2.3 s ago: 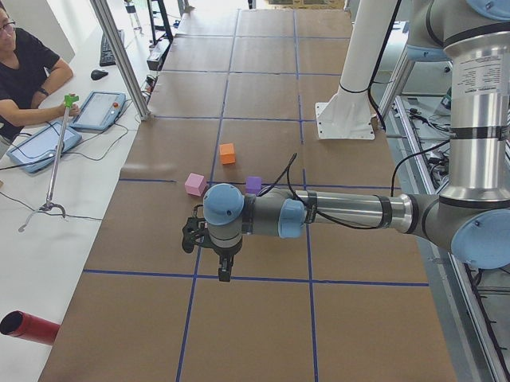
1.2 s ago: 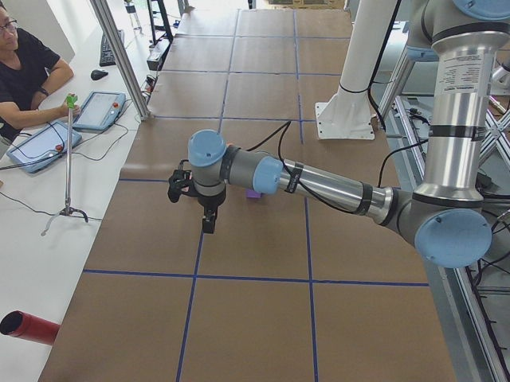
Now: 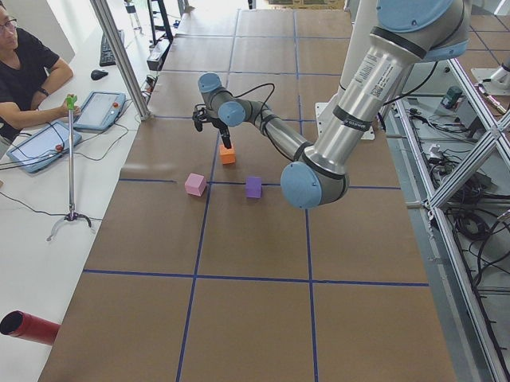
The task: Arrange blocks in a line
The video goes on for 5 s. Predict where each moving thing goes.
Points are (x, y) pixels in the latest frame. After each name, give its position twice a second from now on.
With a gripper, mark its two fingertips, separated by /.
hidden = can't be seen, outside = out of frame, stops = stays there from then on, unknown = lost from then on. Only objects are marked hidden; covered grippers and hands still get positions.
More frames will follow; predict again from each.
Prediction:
orange block: (227, 154) (227, 154) (227, 154) (227, 154) (227, 152) (225, 147) (223, 141) (222, 152) (220, 166) (218, 173) (217, 178)
black robot gripper: (228, 149)/(229, 142) (230, 150)/(231, 144) (229, 153)/(230, 147) (227, 156)/(228, 149) (226, 157)/(227, 150) (225, 151)/(225, 144) (223, 146)/(224, 139) (221, 157)/(222, 149) (218, 172)/(219, 164) (216, 180)/(218, 171) (215, 184)/(216, 175)

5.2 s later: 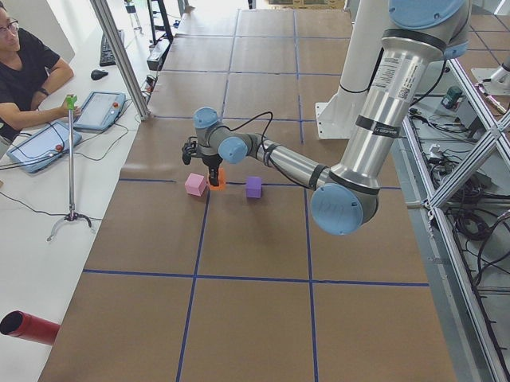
black robot gripper: (214, 186)/(216, 177) (217, 189)/(219, 180) (220, 192)/(221, 183) (220, 193)/(222, 184) (220, 194)/(222, 184) (209, 199)/(211, 189) (197, 205)/(199, 195) (194, 224)/(197, 214) (199, 255)/(201, 244) (203, 285)/(205, 274) (208, 278)/(210, 267)

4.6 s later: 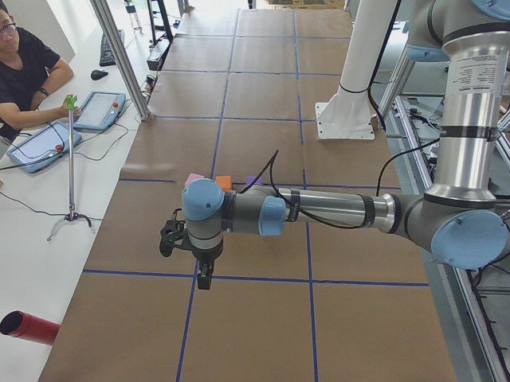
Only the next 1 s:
black robot gripper: (203, 289)/(206, 278) (209, 276)/(211, 266) (213, 281)/(216, 271)

